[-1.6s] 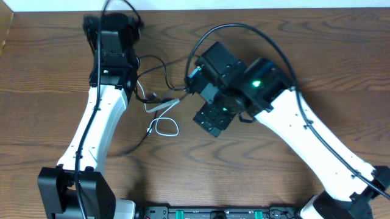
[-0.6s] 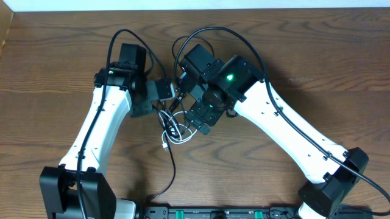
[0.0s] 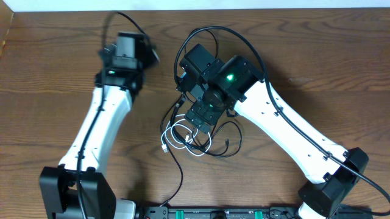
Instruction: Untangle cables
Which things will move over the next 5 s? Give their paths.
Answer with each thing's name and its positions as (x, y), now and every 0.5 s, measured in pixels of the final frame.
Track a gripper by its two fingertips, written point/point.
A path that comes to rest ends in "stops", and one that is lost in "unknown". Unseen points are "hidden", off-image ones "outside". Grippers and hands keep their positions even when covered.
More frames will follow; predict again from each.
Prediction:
white cable: (185, 134) (185, 134) (185, 135) (185, 135) (185, 136) (181, 128) (187, 123) (191, 124) stops
black cable with small plugs: (186, 137) (186, 133) (186, 131) (186, 131) (188, 122) (188, 122) (189, 122) (189, 123) stops
black cable with large USB plug: (206, 99) (206, 99) (206, 99) (206, 99) (208, 90) (208, 89) stops
robot's left gripper: (107, 48)/(124, 73) (89, 60)/(115, 63) (92, 65)/(118, 65) stops
robot's right gripper: (196, 123)/(217, 97) (200, 138)/(215, 112) (184, 149)/(191, 119) (179, 139)/(185, 114) (184, 128)/(184, 128) (187, 113)/(187, 113) (249, 20)/(249, 20) (244, 59)/(264, 47) (200, 108)/(215, 85) (201, 123)/(208, 95) (194, 124)/(198, 97)

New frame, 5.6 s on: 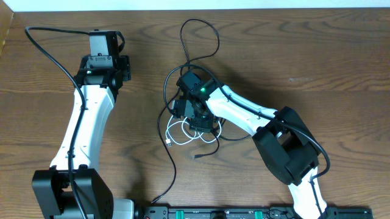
white cable: (192, 126) (197, 130) (198, 107) (222, 107) (275, 90) (328, 73) (352, 81) (377, 88) (384, 80) (388, 80) (388, 92)
black cable with small plugs: (189, 126) (189, 124) (189, 123) (193, 127) (198, 130) (202, 134) stops
black cable with large USB plug: (209, 86) (212, 86) (214, 90) (218, 96) (223, 101) (229, 106) stops
robot's left gripper: (93, 64)/(118, 64) (93, 64)/(118, 64) (93, 64)/(118, 64) (93, 65)/(118, 65) (93, 65)/(118, 65) (95, 65)/(120, 65) (104, 64)/(128, 64) stops
robot's right gripper: (197, 129)/(200, 112) (202, 120)/(202, 120) (202, 85)/(202, 85) (211, 73)/(211, 73) outside outside outside outside outside outside (372, 77)/outside

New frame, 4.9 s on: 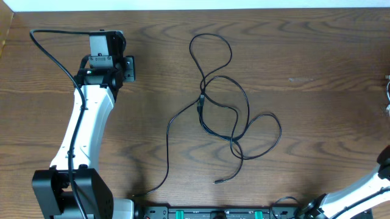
black cable with small plugs: (202, 134) (202, 134) (202, 134) (202, 134) (202, 134) (202, 134) (203, 134) (204, 133) (206, 133) (210, 132) (218, 130)
black cable with large USB plug: (229, 106) (229, 106) (229, 106) (229, 106) (229, 106) (229, 106) (229, 104) (230, 99) (231, 94) (241, 89) (266, 84)
robot's left gripper: (107, 64)/(127, 64) (119, 81)/(137, 82) (122, 92)/(141, 92) (121, 90)/(143, 90) (119, 90)/(146, 90) (119, 90)/(146, 90) (119, 90)/(146, 90) (119, 90)/(146, 90) (119, 90)/(146, 90) (119, 90)/(146, 90) (156, 88)/(176, 97)
robot's right gripper: outside (269, 72)/(294, 70) (238, 102)/(260, 87) (234, 101)/(257, 87) (218, 99)/(240, 85) (216, 100)/(238, 87) (205, 118)/(225, 100) (221, 124)/(232, 115) (224, 92)/(224, 92) (278, 4)/(278, 4) outside

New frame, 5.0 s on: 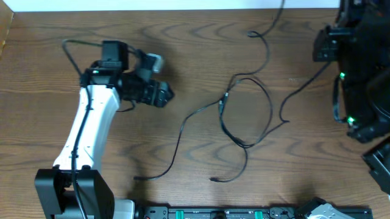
black cable with small plugs: (218, 130) (233, 132) (235, 132) (236, 132) (238, 127) (238, 126) (238, 125) (238, 125) (232, 120) (214, 105) (191, 86)
black cable with large USB plug: (266, 84) (281, 89) (281, 89) (281, 89) (281, 89) (281, 89) (281, 89) (281, 89) (283, 90) (293, 97) (290, 103)
robot's left gripper: (156, 88)/(176, 97) (193, 88)/(198, 110) (218, 103)/(219, 124) (231, 105)/(229, 126) (227, 104)/(228, 123) (232, 92)/(236, 112) (227, 86)/(231, 105) (215, 84)/(219, 100) (212, 95)/(212, 96) (189, 57)/(190, 58) (99, 33)/(100, 34)
robot's right gripper: outside outside (336, 4)/(336, 4) (332, 7)/(332, 7) (331, 11)/(331, 11) (330, 11)/(330, 11) (323, 12)/(323, 12) (322, 16)/(322, 16) (322, 20)/(322, 20) outside outside

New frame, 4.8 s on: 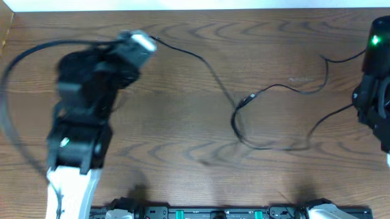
black cable with small plugs: (195, 86) (185, 86) (178, 85) (178, 84) (178, 84) (178, 84) (178, 84) (179, 85) (187, 84) (205, 77) (210, 72)
black cable with large USB plug: (303, 106) (270, 99) (244, 102) (237, 110) (239, 109) (239, 109) (239, 109) (236, 111) (251, 108) (291, 99) (307, 98)
robot's left gripper: (118, 34)/(119, 35) (112, 34)/(114, 35) (117, 34)/(118, 35) (121, 36)/(122, 37) (121, 36)/(122, 37) (121, 36)/(122, 37) (121, 36)/(123, 37) (125, 40)/(126, 41) (129, 45)/(130, 46) (137, 51)/(138, 52) (179, 64)/(190, 83)
robot's right gripper: outside (297, 54)/(326, 53) (263, 100)/(294, 95) (221, 83)/(246, 91) (237, 96)/(249, 103) (260, 94)/(272, 102) (263, 92)/(274, 101) (271, 92)/(271, 92) (279, 76)/(279, 76) (354, 26)/(354, 26) (340, 29)/(340, 29)

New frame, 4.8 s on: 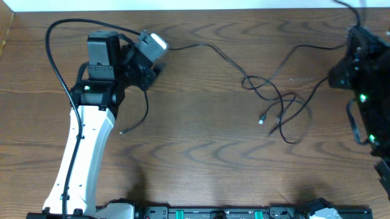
black cable with large USB plug: (305, 95) (309, 102) (314, 109) (350, 151) (372, 187) (360, 158) (359, 146) (356, 142) (354, 138) (352, 137) (348, 135)
robot's left gripper: (153, 51)/(166, 64) (208, 87)/(213, 103) (219, 88)/(222, 102) (219, 86)/(222, 101) (218, 90)/(221, 104) (216, 94)/(220, 107) (222, 97)/(224, 111) stops
robot's right gripper: (353, 31)/(353, 31) (342, 29)/(342, 29) outside outside outside outside outside (379, 97)/outside (382, 113)/outside (364, 120)/(372, 149) (335, 119)/(346, 146)

